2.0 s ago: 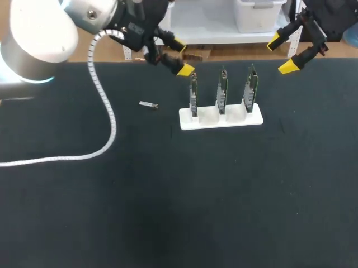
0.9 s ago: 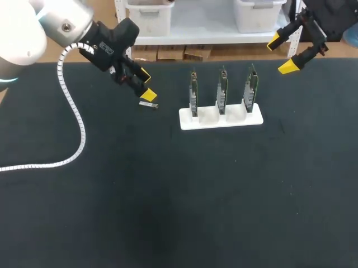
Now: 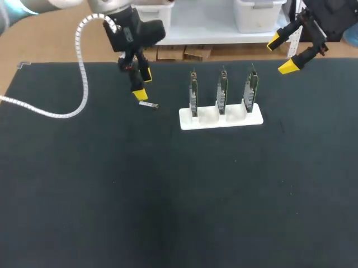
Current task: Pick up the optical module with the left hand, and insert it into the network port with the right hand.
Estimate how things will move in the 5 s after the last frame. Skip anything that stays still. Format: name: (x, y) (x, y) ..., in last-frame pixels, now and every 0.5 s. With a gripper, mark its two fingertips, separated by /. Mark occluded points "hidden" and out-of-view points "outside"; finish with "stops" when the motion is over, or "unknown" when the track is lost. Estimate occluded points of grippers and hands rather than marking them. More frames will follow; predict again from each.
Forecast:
robot's left gripper: (148, 80)/(144, 97) (146, 90)/(143, 106) (145, 90)/(142, 107) (139, 80)/(138, 101) (134, 84)/(125, 106) (139, 82)/(129, 103) (148, 87)/(138, 107) (149, 93)/(140, 113) (149, 98)/(140, 117) stops

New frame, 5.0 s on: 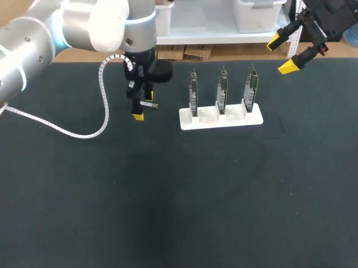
robot's left gripper: (149, 100)/(141, 118) (145, 98)/(137, 116) (148, 94)/(139, 112) (148, 97)/(140, 114) (146, 98)/(138, 115) (145, 99)/(137, 115) (145, 98)/(137, 115) (146, 97)/(138, 113) (144, 96)/(137, 113) (145, 97)/(138, 113) (142, 103)/(140, 107)

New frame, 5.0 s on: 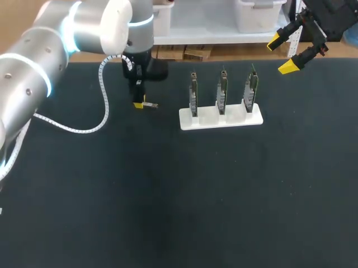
small silver optical module: (149, 104) (153, 97) (155, 75) (159, 64) (161, 62) (161, 62) (179, 53) (197, 47) (209, 46) (219, 42) (221, 41)
robot's left gripper: (142, 103)/(140, 107) (143, 99)/(143, 101) (145, 80)/(145, 82) (151, 66)/(150, 68) (150, 66)/(150, 69) (150, 66)/(150, 69) (170, 59)/(171, 62) (186, 55)/(187, 59) (201, 53)/(203, 58) (211, 50)/(213, 54) (218, 46)/(220, 50)

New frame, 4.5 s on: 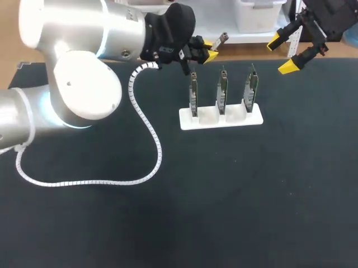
small silver optical module: (219, 42) (221, 41) (223, 40) (242, 29) (249, 31) (259, 38) (260, 42) (264, 43) (266, 44) (263, 46) (262, 46)
robot's left gripper: (211, 50)/(213, 54) (218, 46)/(220, 50) (218, 46)/(220, 51) (237, 36)/(239, 40) (245, 40)/(247, 44) (256, 49)/(257, 52) (258, 55)/(260, 59) (262, 50)/(264, 54) (263, 53)/(264, 57) (260, 54)/(262, 57) (260, 54)/(261, 57)

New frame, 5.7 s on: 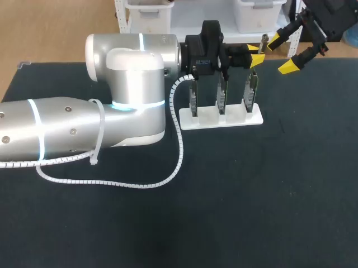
robot's right gripper: (280, 70)/(270, 49) (281, 64)/(271, 42) (280, 49)/(270, 25) (277, 47)/(264, 23) (269, 53)/(256, 29) (268, 49)/(257, 27) (267, 47)/(256, 26) (265, 49)/(253, 28) stops

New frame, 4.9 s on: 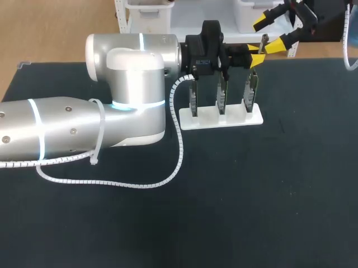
small silver optical module: (263, 45) (262, 45) (261, 45) (261, 45) (261, 45) (261, 45) (261, 45) (261, 45) (262, 46) (264, 50) (261, 59)
robot's left gripper: (261, 53)/(262, 57) (261, 53)/(262, 57) (260, 52)/(263, 58) (257, 43)/(266, 67) (256, 45)/(265, 69) (241, 52)/(249, 74) (230, 51)/(239, 74) (231, 45)/(238, 67) stops
robot's right gripper: (266, 49)/(254, 29) (262, 43)/(257, 34) (261, 40)/(259, 37) (260, 40)/(259, 37) (260, 40)/(259, 37) (260, 40)/(259, 37) (260, 40)/(259, 37) (260, 40)/(259, 37) (260, 40)/(259, 37) (263, 45)/(261, 41) (262, 55)/(260, 52)

